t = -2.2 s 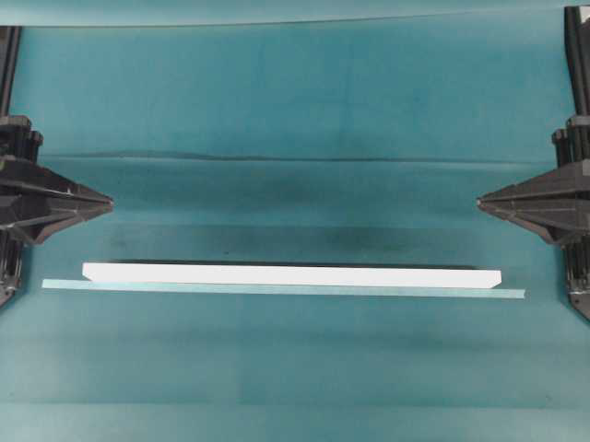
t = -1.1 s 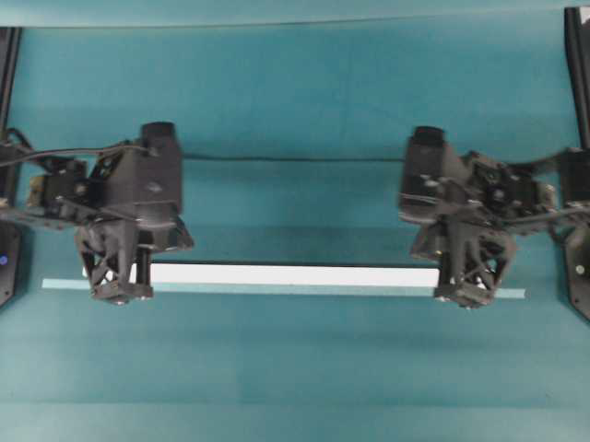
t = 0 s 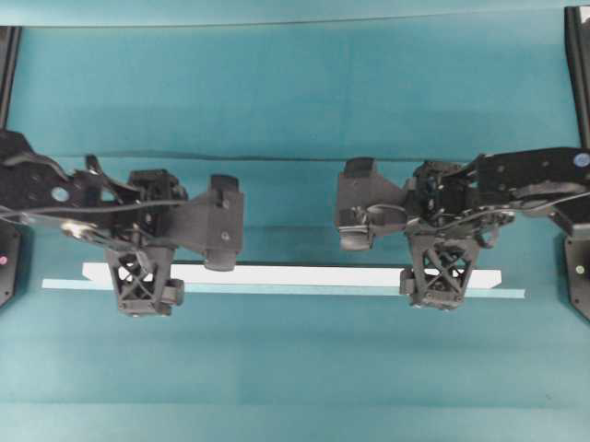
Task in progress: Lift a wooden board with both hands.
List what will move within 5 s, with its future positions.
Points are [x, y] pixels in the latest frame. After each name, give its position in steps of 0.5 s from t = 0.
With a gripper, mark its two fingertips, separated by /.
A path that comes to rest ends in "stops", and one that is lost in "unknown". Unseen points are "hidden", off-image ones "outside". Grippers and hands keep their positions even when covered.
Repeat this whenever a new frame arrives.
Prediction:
long white wooden board: [292, 275] [292, 275] [292, 275] [292, 275] [292, 274] [290, 272] [287, 268] [292, 260] [299, 250] [296, 243] [296, 236]
left gripper: [157, 291]/[162, 229] [165, 299]/[168, 239] [168, 301]/[172, 246] [170, 298]/[173, 244] [170, 282]/[171, 263] [166, 280]/[167, 261] [158, 276]/[159, 257] [158, 270]/[159, 248] [154, 263]/[155, 240] [147, 255]/[148, 231] [141, 249]/[142, 223]
right gripper: [425, 285]/[427, 222] [414, 299]/[415, 239] [410, 304]/[410, 247] [408, 301]/[408, 247] [414, 284]/[414, 265] [413, 282]/[413, 263] [412, 279]/[412, 260] [422, 271]/[422, 249] [432, 260]/[432, 237] [438, 255]/[438, 231] [446, 250]/[446, 224]

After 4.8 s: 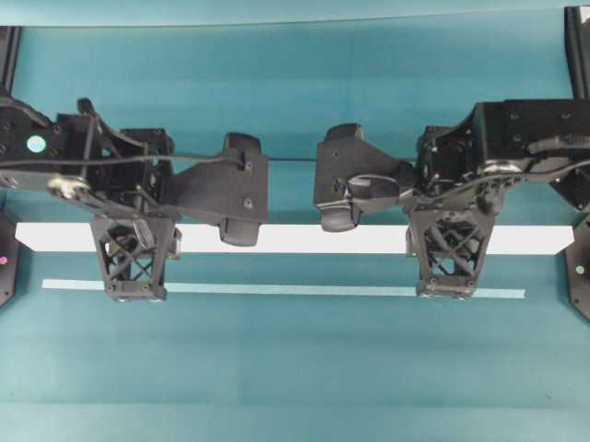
long white wooden board: [294, 239] [300, 232] [297, 227] [300, 216] [303, 207] [303, 204] [304, 207] [305, 222] [304, 239] [299, 250] [293, 256]
left gripper: [142, 250]/[143, 225] [139, 246]/[140, 219] [132, 240]/[133, 211] [127, 229]/[128, 197] [126, 218]/[127, 185] [125, 215]/[126, 182] [129, 218]/[130, 185] [147, 232]/[148, 202] [162, 250]/[163, 224] [168, 259]/[169, 237] [171, 264]/[172, 243]
right gripper: [442, 252]/[442, 227] [451, 245]/[451, 218] [458, 241]/[458, 213] [475, 233]/[475, 201] [483, 228]/[483, 195] [484, 226]/[485, 192] [480, 228]/[480, 195] [459, 241]/[460, 212] [444, 255]/[444, 230] [427, 263]/[427, 242] [413, 267]/[413, 247]

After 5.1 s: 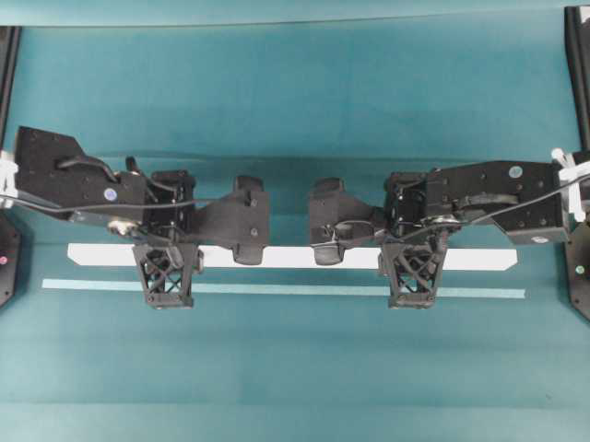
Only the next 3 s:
long white wooden board: [292, 257] [295, 263] [292, 267] [292, 272] stops
left gripper: [171, 265]/[172, 245] [179, 270]/[180, 251] [179, 274]/[180, 255] [180, 276]/[181, 258] stops
right gripper: [409, 268]/[409, 249] [408, 274]/[408, 256] [403, 278]/[403, 260] [403, 285]/[404, 266] stops

